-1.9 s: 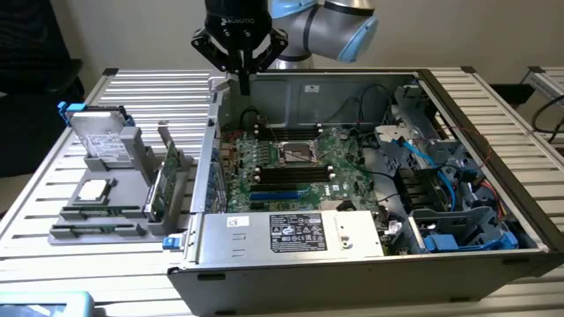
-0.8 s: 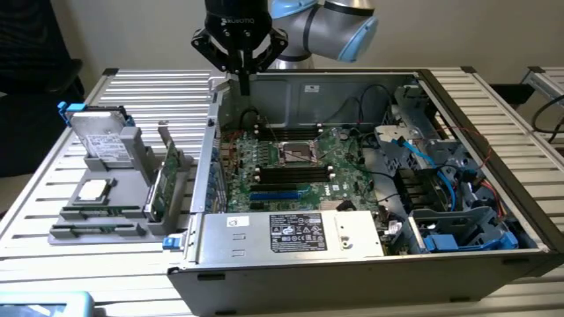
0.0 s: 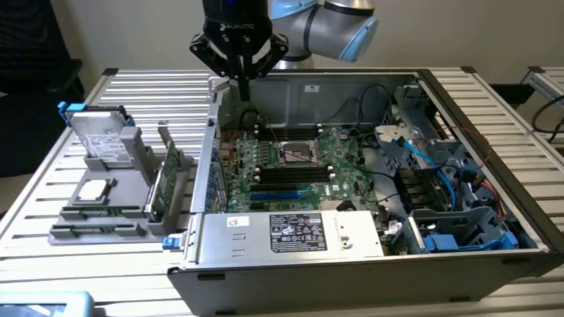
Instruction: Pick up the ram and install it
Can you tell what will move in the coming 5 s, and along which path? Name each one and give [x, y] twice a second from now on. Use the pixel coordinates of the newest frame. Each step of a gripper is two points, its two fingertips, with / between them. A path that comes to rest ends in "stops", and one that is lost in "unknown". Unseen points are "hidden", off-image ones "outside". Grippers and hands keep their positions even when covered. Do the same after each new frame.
gripper: [244, 98]/[244, 98] [240, 101]/[240, 101] [231, 103]/[231, 103] [225, 105]/[225, 105] [219, 109]/[219, 109] [211, 112]/[211, 112] [201, 114]/[201, 114] [188, 119]/[188, 119] [177, 125]/[177, 125] [168, 132]/[168, 132] [159, 139]/[158, 139]

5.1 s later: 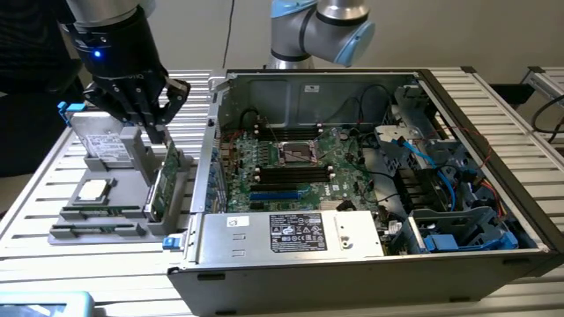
gripper: [157, 141]/[156, 141] [145, 146]/[145, 146] [133, 150]/[132, 150] [120, 153]/[120, 153] [106, 154]/[106, 154] [98, 155]/[98, 155] [92, 155]/[92, 155] [88, 155]/[88, 155] [87, 155]/[87, 155] [87, 155]/[86, 155] [81, 156]/[81, 156]

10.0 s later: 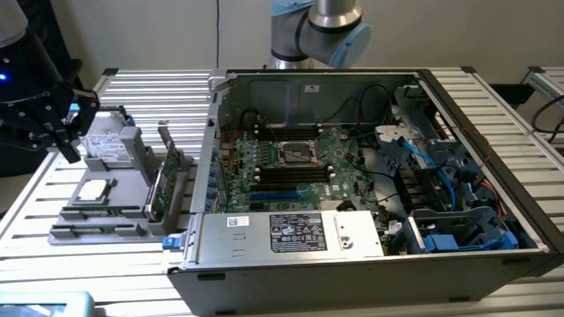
gripper: [75, 158]/[74, 159] [74, 159]/[74, 159] [74, 160]/[73, 160] [74, 160]/[73, 161] [75, 162]/[75, 162] [77, 164]/[77, 164] [79, 165]/[79, 165] [82, 166]/[81, 166] stops

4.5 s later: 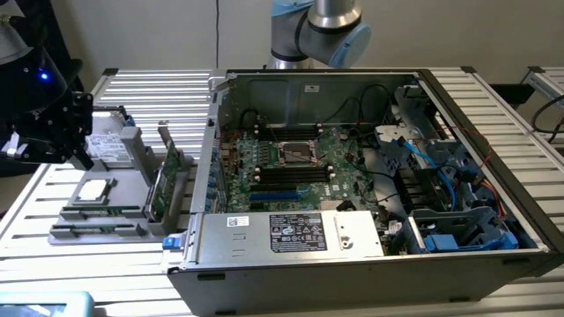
gripper: [85, 167]/[85, 168] [85, 167]/[85, 168] [85, 167]/[85, 168] [85, 166]/[82, 170] [86, 162]/[77, 175] [86, 164]/[78, 178] [87, 170]/[79, 184] [88, 174]/[81, 189] [89, 178]/[82, 193] [90, 185]/[82, 199] [91, 191]/[84, 205]

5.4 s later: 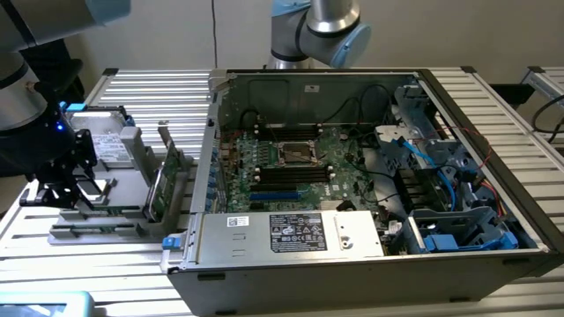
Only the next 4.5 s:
gripper: [93, 194]/[86, 209] [95, 198]/[88, 213] [97, 202]/[90, 217] [98, 208]/[92, 222] [101, 213]/[94, 228] [104, 216]/[97, 231] [105, 219]/[99, 233] stops

